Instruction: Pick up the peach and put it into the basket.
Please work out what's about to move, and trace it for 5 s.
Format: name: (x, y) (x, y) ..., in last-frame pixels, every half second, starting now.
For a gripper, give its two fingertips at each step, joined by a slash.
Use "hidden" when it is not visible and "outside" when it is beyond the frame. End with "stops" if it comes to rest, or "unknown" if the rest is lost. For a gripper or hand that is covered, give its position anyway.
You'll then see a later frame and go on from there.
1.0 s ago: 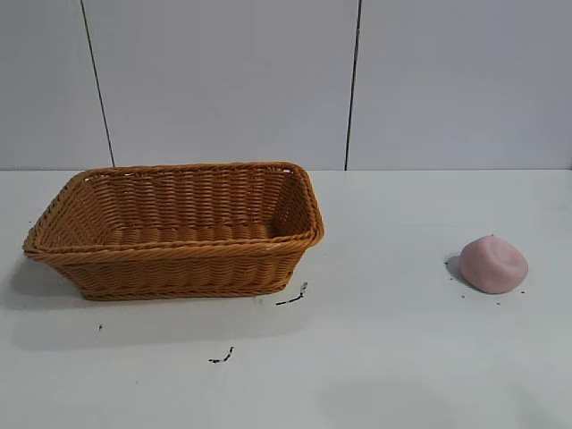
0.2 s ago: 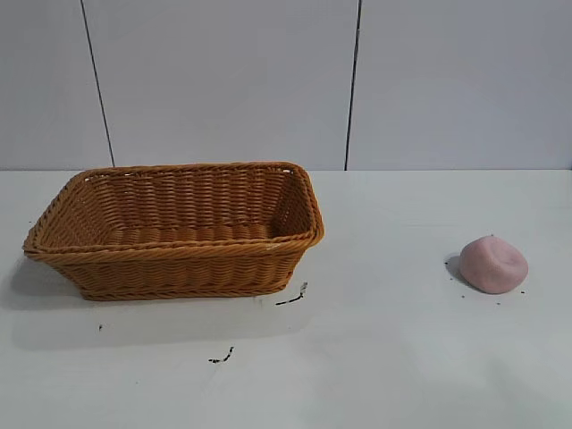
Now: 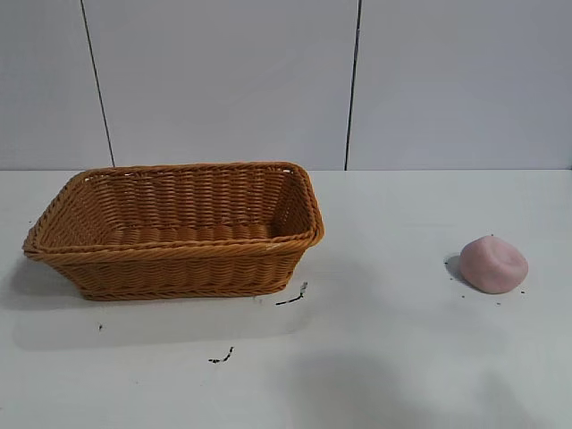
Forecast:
pink peach: (493, 265) (493, 265) (493, 265) (493, 265) (494, 265) (497, 245) (503, 124) (371, 64) (217, 150) (211, 220) (203, 229)
black robot gripper: outside outside (473, 200)/(563, 203) (454, 257)/(538, 257) (462, 269)/(526, 267) (489, 249)/(507, 240) (492, 131)/(512, 119) (360, 71)/(381, 57) (209, 158)/(227, 146) (203, 225)/(223, 212) (172, 162)/(234, 152)

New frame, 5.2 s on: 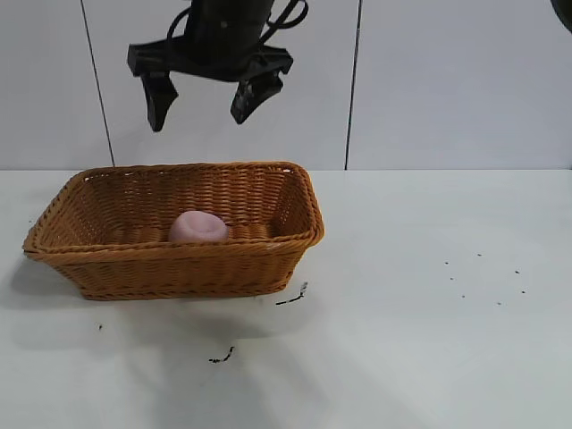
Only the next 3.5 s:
black robot gripper: (156, 131)/(239, 123) (293, 95)/(368, 90) (412, 86)/(486, 87) (471, 61)/(537, 64) outside outside outside outside

